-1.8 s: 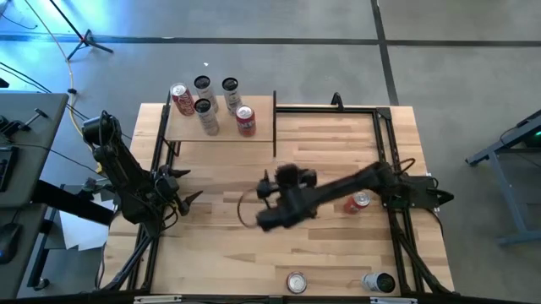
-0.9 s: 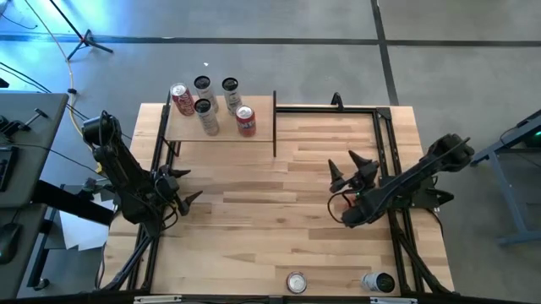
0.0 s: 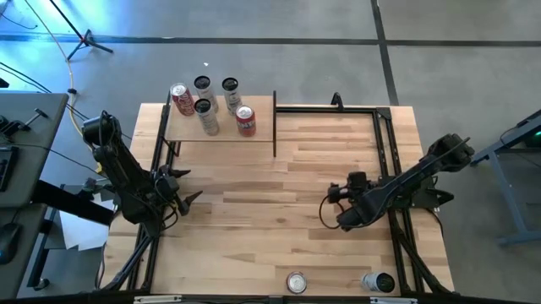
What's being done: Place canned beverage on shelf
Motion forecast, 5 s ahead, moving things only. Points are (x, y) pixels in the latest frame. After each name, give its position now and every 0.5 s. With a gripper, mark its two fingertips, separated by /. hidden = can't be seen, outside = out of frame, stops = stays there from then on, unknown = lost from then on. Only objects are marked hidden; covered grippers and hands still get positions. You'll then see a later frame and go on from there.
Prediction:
robot's left gripper: (192, 171)/(202, 190) (192, 171)/(202, 190) (192, 171)/(202, 190) (191, 169)/(203, 187) (189, 163)/(204, 178) (188, 161)/(204, 175) stops
robot's right gripper: (331, 183)/(351, 181) (326, 180)/(345, 178) (333, 155)/(354, 141) (365, 138)/(379, 132) (346, 164)/(354, 156) (337, 154)/(346, 138) (330, 137)/(339, 122) (325, 138)/(332, 121) (325, 135)/(332, 124) stops

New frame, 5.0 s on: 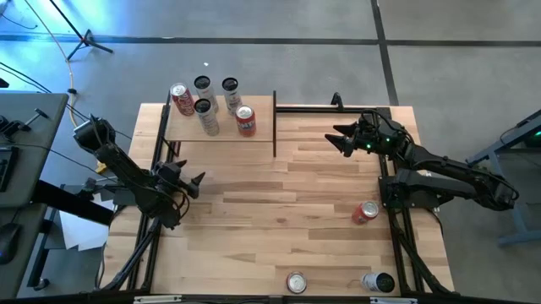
robot's left gripper: (188, 161)/(204, 172) (202, 165)/(216, 179) (214, 164)/(230, 177) (234, 151)/(250, 164) (250, 148)/(269, 162) (254, 149)/(271, 164) (250, 150)/(267, 156) (238, 145)/(258, 150) (236, 144)/(258, 152) (236, 133)/(258, 138) (237, 125)/(258, 130)

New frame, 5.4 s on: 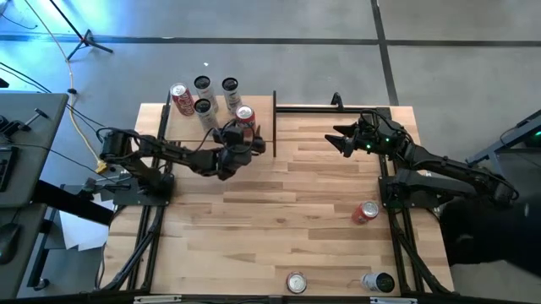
red soda can: (245, 121) (245, 121) (245, 121) (247, 120) (263, 117) (267, 115) (263, 106) (261, 104) stops
robot's left gripper: (237, 121)/(258, 125) (237, 117)/(258, 120) (238, 116)/(256, 120) (243, 118)/(257, 121) (256, 113)/(271, 117) (259, 111)/(274, 112) (255, 104)/(270, 105) (253, 100)/(268, 100) stops

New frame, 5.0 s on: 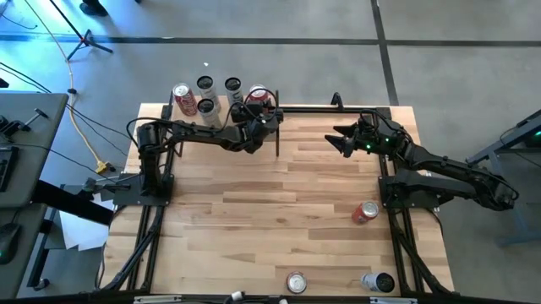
robot's left gripper: (251, 99)/(267, 99) (253, 101)/(270, 101) (251, 101)/(270, 101) (250, 105)/(272, 105) (250, 124)/(273, 125) (260, 168)/(283, 179) (248, 222)/(265, 244) (236, 242)/(250, 268) (220, 273)/outside (201, 285)/outside (196, 277)/outside
robot's right gripper: (325, 136)/(332, 127) (325, 136)/(332, 127) (325, 136)/(332, 127) (325, 136)/(332, 127) (325, 136)/(332, 127) (325, 136)/(332, 127) (325, 136)/(332, 127) (325, 136)/(332, 127) (325, 136)/(332, 127) (325, 135)/(332, 126) (324, 148)/(323, 138)

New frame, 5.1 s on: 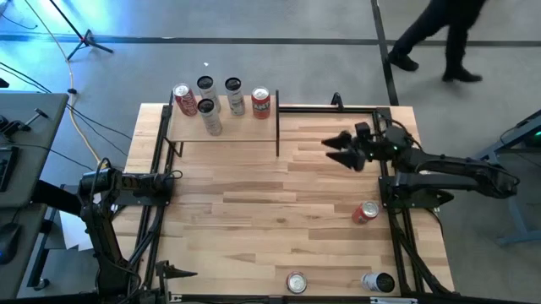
robot's left gripper: (196, 277)/outside (199, 274)/outside (201, 273)/outside (203, 271)/outside (206, 268)/(212, 301) (209, 270)/outside stops
robot's right gripper: (327, 155)/(321, 144) (316, 219)/(299, 200) (324, 274)/(297, 255) (321, 301)/(303, 281) outside/(292, 281) outside/(286, 281) (300, 281)/(298, 255) (300, 292)/(299, 267) (297, 302)/(296, 276) (298, 297)/(297, 271) (299, 291)/(297, 265)

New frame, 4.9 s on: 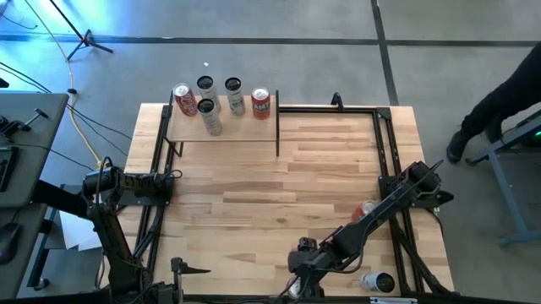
red soda can: (297, 286) (291, 273) (286, 259) (281, 246) (276, 218) (278, 204) (279, 199) stops
robot's left gripper: (211, 273)/outside (211, 273)/outside (211, 273)/outside (211, 273)/outside (211, 273)/outside (211, 272)/outside (213, 281)/outside (215, 290)/outside stops
robot's right gripper: (299, 293)/(297, 267) (297, 286)/(295, 260) (289, 270)/(287, 245) (281, 247)/(280, 224) (274, 219)/(275, 197) (275, 201)/(277, 182) (281, 201)/(282, 178) (299, 205)/(289, 183) (288, 202)/(274, 183) (289, 200)/(271, 186) (292, 201)/(272, 191)

